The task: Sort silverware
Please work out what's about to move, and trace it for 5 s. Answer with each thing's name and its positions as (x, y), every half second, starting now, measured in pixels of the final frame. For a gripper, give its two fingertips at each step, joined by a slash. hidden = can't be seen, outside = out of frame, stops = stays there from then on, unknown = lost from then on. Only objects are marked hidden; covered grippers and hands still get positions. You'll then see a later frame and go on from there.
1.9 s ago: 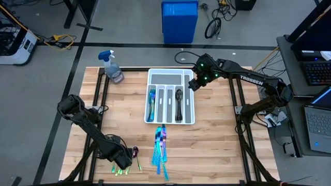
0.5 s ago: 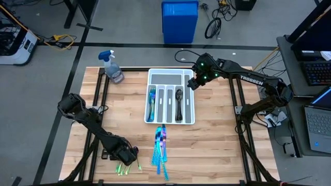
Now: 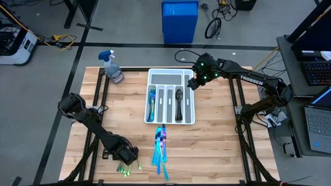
small iridescent spoon: (122, 159) (123, 158) hidden hidden hidden hidden hidden (159, 103) stops
small iridescent spoon: (123, 161) (124, 159) hidden hidden hidden hidden hidden (160, 103) stops
small iridescent spoon: (124, 160) (124, 159) hidden hidden hidden hidden hidden (160, 103) stops
robot's left gripper: (122, 159)/(123, 159) (123, 158)/(123, 158) (121, 156)/(121, 156) (133, 137)/(133, 137) (145, 107)/(145, 107) (156, 95)/(156, 95) (160, 102)/(160, 102) (160, 103)/(160, 103) (160, 103)/(161, 103) (160, 101)/(165, 101) (139, 108)/(144, 109)
robot's right gripper: (188, 86)/(190, 85) (188, 86)/(190, 85) (187, 85)/(189, 84) (185, 83)/(187, 82) (185, 82)/(187, 81) (184, 79)/(186, 79) stops

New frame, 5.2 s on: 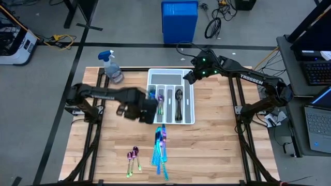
small iridescent spoon: (129, 164) (129, 164) (129, 164) (129, 164) (129, 164) (130, 164) (136, 164) (136, 161) (135, 153) (135, 137) (142, 116)
small iridescent spoon: (132, 162) (132, 162) (132, 162) (132, 162) (133, 162) (133, 162) (137, 162) (136, 160) (135, 152) (135, 136) (142, 116)
small iridescent spoon: (137, 158) (137, 158) (137, 158) (137, 158) (137, 158) (137, 158) (138, 160) (136, 157) (135, 150) (135, 135) (142, 115)
robot's left gripper: (134, 120)/(140, 122) (131, 154)/(138, 153) (127, 161)/(140, 160) (129, 165)/(143, 163) (126, 162)/(139, 161) (128, 163)/(139, 162) (135, 161)/(138, 161) (136, 159)/(136, 159) (135, 154)/(135, 154) (134, 138)/(134, 138) (142, 117)/(142, 117)

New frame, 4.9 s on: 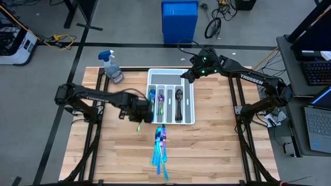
small iridescent spoon: (141, 119) (147, 104) (158, 103) (158, 104) (159, 105) stops
small iridescent spoon: (141, 119) (147, 104) (158, 103) (159, 104) (160, 105) stops
small iridescent spoon: (141, 118) (147, 103) (158, 102) (159, 103) (160, 104) stops
robot's left gripper: (140, 122)/(140, 122) (147, 105)/(147, 105) (158, 105)/(158, 105) (160, 107)/(160, 107) (160, 105)/(160, 105) (161, 103)/(163, 103) (159, 96)/(163, 96) (154, 93)/(157, 94) (141, 86)/(141, 86) (128, 94)/(128, 95) (130, 102)/(131, 102)
robot's right gripper: (181, 76)/(182, 75) (181, 75)/(182, 74) (180, 74)/(182, 73) (180, 74)/(182, 73) (180, 74)/(182, 73) (180, 74)/(182, 73) (181, 75)/(183, 74) (178, 90)/(180, 89) (169, 108)/(172, 106) (162, 127)/(166, 127) (163, 114)/(166, 112)

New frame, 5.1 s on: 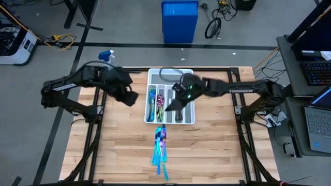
iridescent blue knife: (162, 161) (162, 161) (162, 161) (162, 161) (162, 161) (162, 161) (162, 161) (162, 161) (162, 161) (159, 162) (155, 165)
robot's left gripper: (135, 103)/(135, 103) (155, 129)/(156, 129) (158, 125)/(158, 125) (152, 138)/(155, 138) (158, 153)/(166, 154) (164, 159)/(172, 160) (170, 151)/(178, 153) (170, 149)/(178, 150) (171, 150)/(176, 151) (164, 160)/(168, 161) (161, 164)/(165, 166)
robot's right gripper: (165, 110)/(167, 108) (183, 100)/(184, 95) (187, 97)/(189, 93) (188, 104)/(189, 100) (193, 115)/(193, 111) (192, 115)/(193, 111) (187, 113)/(188, 109) (187, 116)/(187, 112) stops

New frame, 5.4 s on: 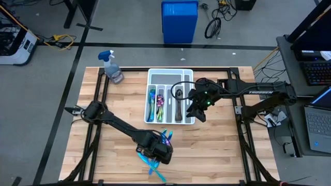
robot's left gripper: (154, 158)/(158, 159) (146, 147)/(156, 152) (147, 148)/(158, 154) (149, 150)/(159, 157) (146, 151)/(156, 158) (146, 153)/(152, 158) (148, 154)/(152, 158) (150, 157)/(151, 158) (147, 150)/(148, 150) (148, 153)/(153, 157) (147, 149)/(153, 153)

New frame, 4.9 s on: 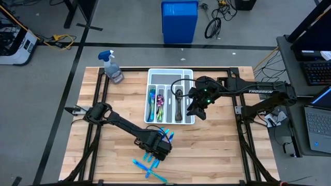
robot's left gripper: (147, 149)/(154, 153) (148, 147)/(153, 151) (151, 148)/(153, 149) (152, 148)/(153, 148) (152, 147)/(152, 148) (150, 144)/(154, 147) (150, 144)/(154, 147) (153, 145)/(154, 146) (152, 146)/(153, 146) (153, 148)/(153, 149) (155, 149)/(155, 149)

